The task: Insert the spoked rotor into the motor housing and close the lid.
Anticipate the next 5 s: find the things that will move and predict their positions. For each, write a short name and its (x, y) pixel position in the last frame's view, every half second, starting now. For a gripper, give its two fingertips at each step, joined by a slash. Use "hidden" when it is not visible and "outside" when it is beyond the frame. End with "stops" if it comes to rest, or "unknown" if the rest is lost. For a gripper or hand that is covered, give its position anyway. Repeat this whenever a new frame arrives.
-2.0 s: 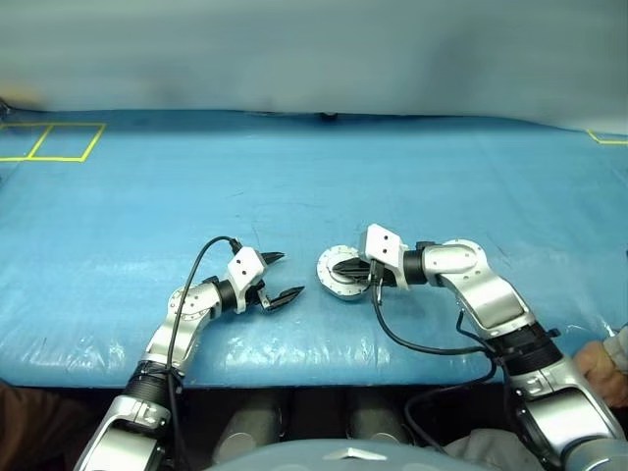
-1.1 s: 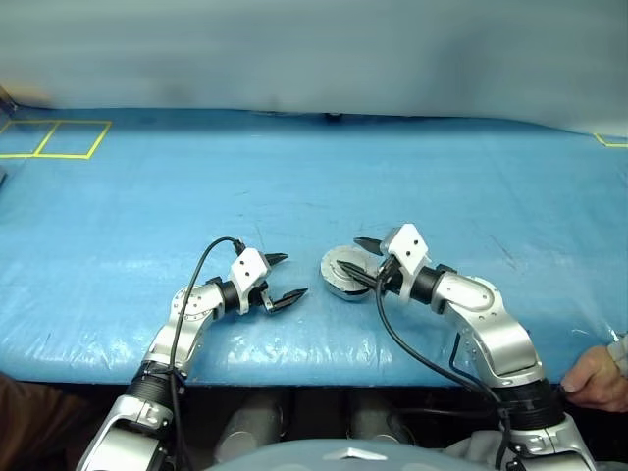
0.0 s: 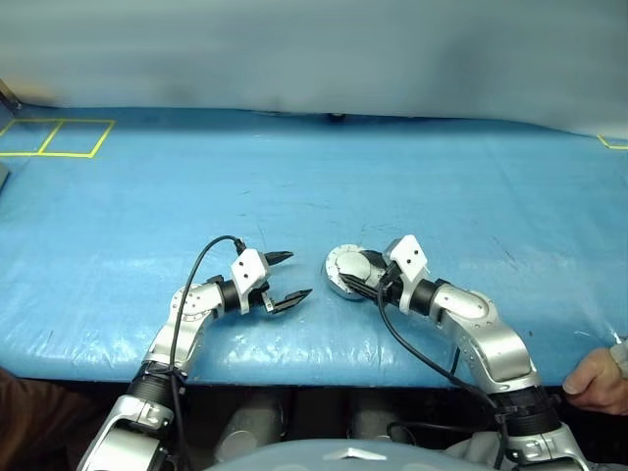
left gripper: (293, 254)/(313, 289) (294, 254)/(313, 289) (294, 254)/(313, 289) (294, 254)/(313, 289) (294, 254)/(313, 289) (294, 254)/(313, 289) (297, 252)/(315, 285) (312, 238)/(327, 261) (328, 251)/(335, 262) (339, 258)/(342, 262) (341, 259)/(343, 262)
right gripper: (359, 251)/(339, 273) (361, 247)/(343, 270) (360, 246)/(341, 269) (359, 245)/(341, 270) (360, 245)/(343, 269) (360, 244)/(344, 268) (360, 243)/(345, 268) (358, 242)/(342, 268) (359, 243)/(344, 268) (364, 242)/(346, 265) (378, 239)/(354, 252)

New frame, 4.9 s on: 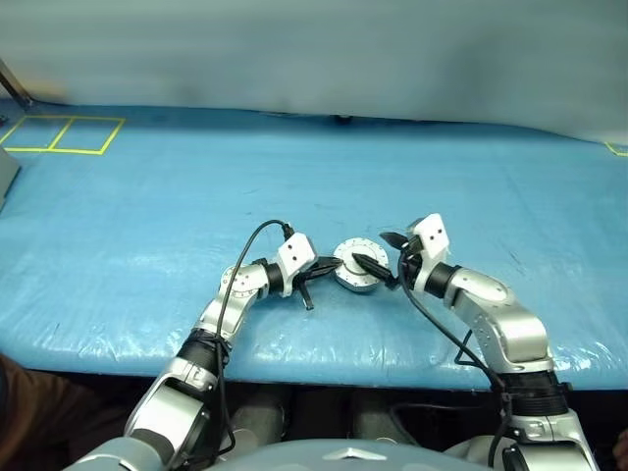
left gripper: (341, 259)/(343, 262) (341, 260)/(343, 263) (341, 260)/(343, 263) (336, 256)/(338, 260) (321, 239)/(324, 241) (316, 236)/(318, 239) (326, 242)/(328, 245) (346, 251)/(348, 255) (350, 254)/(352, 258) (349, 255)/(351, 259) (344, 254)/(346, 258)
right gripper: (379, 235)/(351, 253) (377, 258)/(367, 248) (381, 268)/(376, 255) (381, 267)/(378, 254) (381, 261)/(378, 249) (389, 253)/(388, 240) (395, 243)/(393, 231) (397, 244)/(395, 233) (397, 256)/(395, 245) (390, 265)/(387, 251) (384, 265)/(381, 252)

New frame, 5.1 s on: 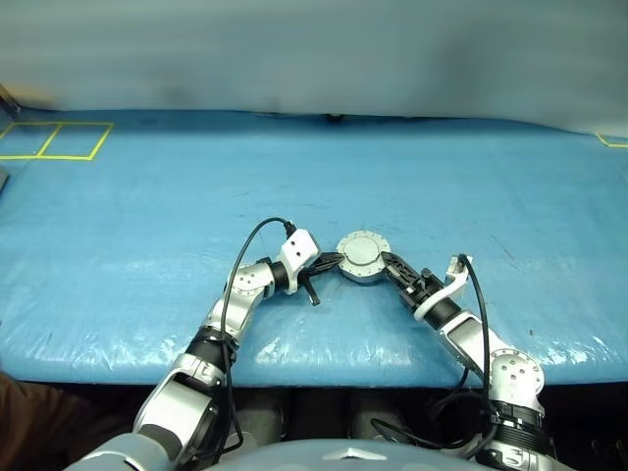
round silver motor lid: (363, 252) (366, 249) (378, 211) (357, 202) (344, 209) (341, 215) (335, 220) (295, 202) (251, 199) (234, 200) (234, 200)
round silver motor housing: (363, 258) (366, 256) (377, 217) (357, 208) (344, 214) (341, 220) (335, 222) (295, 204) (252, 203) (234, 206) (234, 206)
left gripper: (342, 254)/(344, 258) (334, 241)/(336, 244) (320, 211)/(320, 217) (324, 204)/(322, 213) (336, 205)/(333, 218) (341, 207)/(337, 221) (338, 208)/(334, 224) (294, 190)/(293, 204) (247, 187)/(251, 201) (214, 182)/(227, 202) (231, 161)/(265, 167)
right gripper: (384, 265)/(381, 252) (386, 264)/(385, 250) (396, 230)/(398, 214) (378, 219)/(380, 204) (366, 225)/(366, 210) (363, 230)/(362, 216) (364, 229)/(363, 209) (379, 223)/(376, 206) (378, 226)/(374, 209) (377, 227)/(374, 212) (416, 214)/(394, 211)

